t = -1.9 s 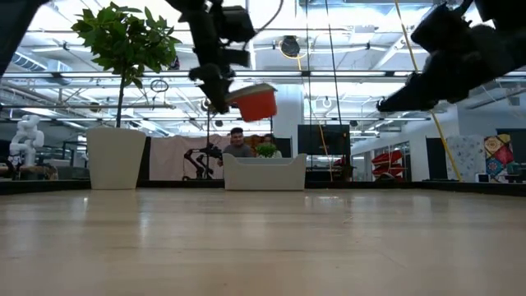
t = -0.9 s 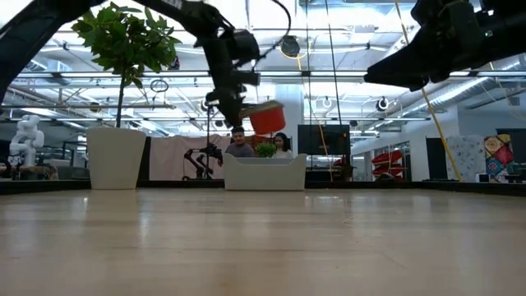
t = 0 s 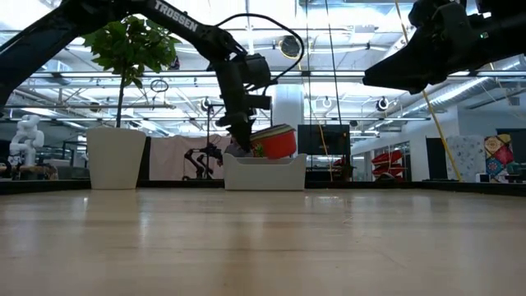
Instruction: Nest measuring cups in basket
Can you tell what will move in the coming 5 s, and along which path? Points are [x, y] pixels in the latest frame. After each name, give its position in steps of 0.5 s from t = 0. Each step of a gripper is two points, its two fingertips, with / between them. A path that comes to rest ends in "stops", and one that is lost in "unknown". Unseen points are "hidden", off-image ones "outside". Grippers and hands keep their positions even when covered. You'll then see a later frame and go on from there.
stack of nested colorful measuring cups: [272, 142] [270, 149] [269, 155] [268, 160] [268, 161] [268, 162] [268, 167] stops
robot's left gripper: [251, 147]/[249, 150] [246, 151]/[244, 153] [246, 160]/[244, 162] [246, 166]/[243, 168] [243, 166]/[241, 168] [243, 167]/[242, 170] stops

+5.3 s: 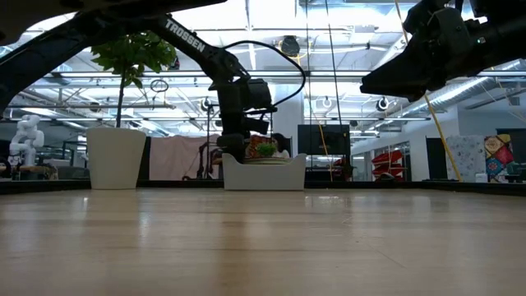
robot's left gripper: [243, 170]/[241, 173] [242, 169]/[240, 174] [244, 169]/[241, 173] [243, 166]/[240, 171] [253, 141]/[250, 143] [263, 102]/[261, 103] [241, 35]/[235, 24] [201, 53]/[195, 39] [160, 30]/[154, 13] [156, 39]/[148, 23] [157, 66]/[149, 52]
robot's right gripper: [363, 80]/[361, 87] [363, 80]/[361, 87] [363, 79]/[361, 87] [363, 79]/[361, 87] [363, 79]/[361, 87] [364, 80]/[362, 87] [371, 68]/[369, 75] [376, 66]/[374, 74] [412, 36]/[406, 48] [425, 35]/[420, 45] [421, 46]/[416, 55]

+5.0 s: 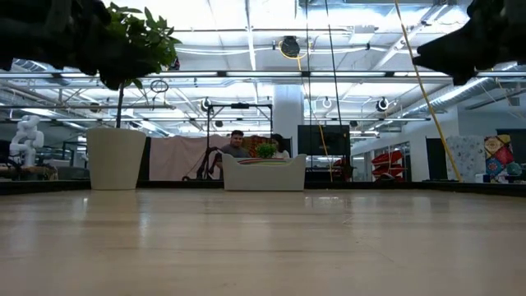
robot's left gripper: [157, 66]/[149, 52] [159, 85]/[152, 72] [160, 104]/[155, 94] [153, 117]/[153, 117] [147, 125]/[147, 125] [149, 107]/[149, 107] [143, 69]/[143, 69] [132, 77]/[132, 77] stops
robot's right gripper: [421, 46]/[416, 55] [407, 78]/[405, 85] [403, 87]/[399, 95] [403, 92]/[399, 101] [403, 101]/[402, 102] [404, 93]/[404, 93] [405, 79]/[405, 79] [408, 75]/[408, 75] [404, 81]/[404, 81] stops

